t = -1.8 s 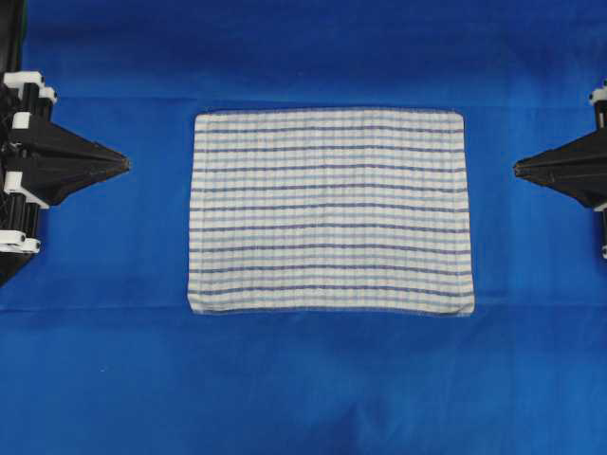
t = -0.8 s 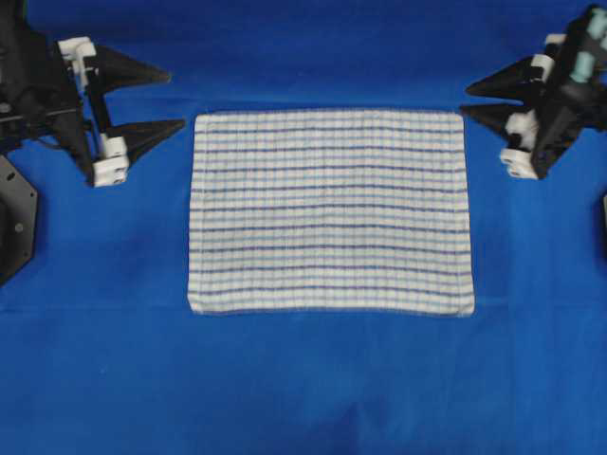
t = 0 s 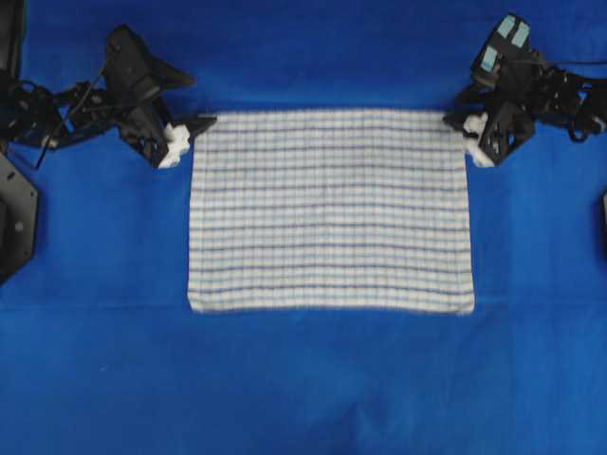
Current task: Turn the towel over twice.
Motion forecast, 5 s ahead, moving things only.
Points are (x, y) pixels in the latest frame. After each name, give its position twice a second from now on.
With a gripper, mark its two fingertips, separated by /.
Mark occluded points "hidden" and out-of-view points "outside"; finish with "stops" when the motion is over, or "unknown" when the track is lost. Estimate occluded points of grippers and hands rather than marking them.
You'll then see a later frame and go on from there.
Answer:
white towel with blue stripes: (330, 210) (331, 204) (332, 180) (335, 83) (341, 23) (339, 78) (337, 132) (332, 173) (330, 189) stops
robot's left gripper: (195, 70)/(220, 116) (207, 106)/(209, 111) (202, 77)/(205, 82) outside outside (176, 3)/(180, 10) (202, 170)/(203, 176) (202, 260)/(202, 266) (208, 270)/(207, 276) (214, 246)/(208, 301) (188, 196)/(179, 258)
robot's right gripper: (443, 129)/(466, 92) (451, 116)/(459, 102) (454, 85)/(464, 72) outside outside (513, 30)/(525, 13) (480, 201)/(487, 186) (458, 281)/(463, 266) (455, 291)/(459, 275) (453, 308)/(462, 256) (471, 241)/(471, 179)

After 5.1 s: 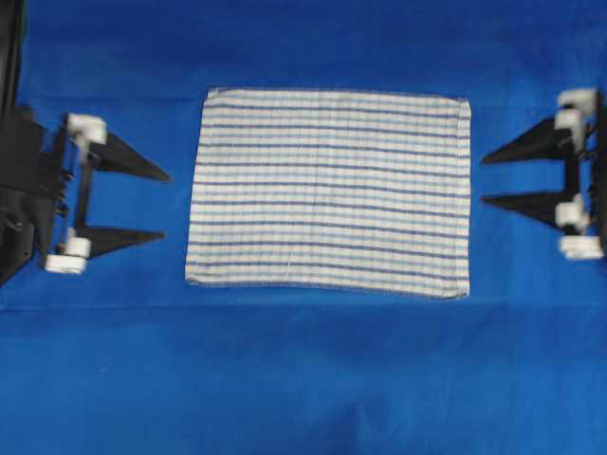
white towel with blue stripes: (330, 191) (330, 191) (330, 191) (330, 191) (330, 191) (330, 190) (330, 188) (332, 169) (337, 115) (342, 40) (343, 13)
robot's left gripper: (170, 173)/(163, 238) (109, 146)/(108, 211) (109, 146)/(107, 211) (120, 103)/(130, 163) (165, 60)/(188, 108) (205, 48)/(230, 88) (220, 70)/(226, 79) (220, 79)/(222, 83) (207, 0)/(210, 4) outside outside
robot's right gripper: (482, 215)/(484, 151) (505, 191)/(509, 130) (506, 191)/(509, 132) (488, 156)/(501, 101) (459, 113)/(485, 70) (444, 115)/(470, 78) (451, 102)/(460, 91) (446, 94)/(454, 82) (470, 8)/outside outside outside

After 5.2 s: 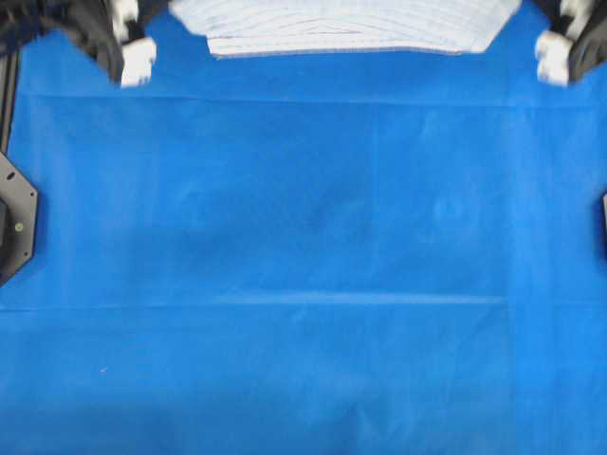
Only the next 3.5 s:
white towel with blue stripes: (344, 17) (334, 122) (330, 174) (328, 180) (325, 184) stops
robot's left gripper: outside (197, 158)/(198, 162) (204, 267)/(205, 272) (201, 277)/(201, 282) (197, 271)/(196, 289) (195, 221)/(192, 276) (165, 138)/(166, 202) (113, 117)/(117, 184)
robot's right gripper: outside (476, 177)/(484, 164) (465, 259)/(471, 246) (458, 279)/(464, 265) (447, 286)/(458, 261) (442, 265)/(461, 211) (486, 200)/(501, 131) (527, 167)/(548, 99)

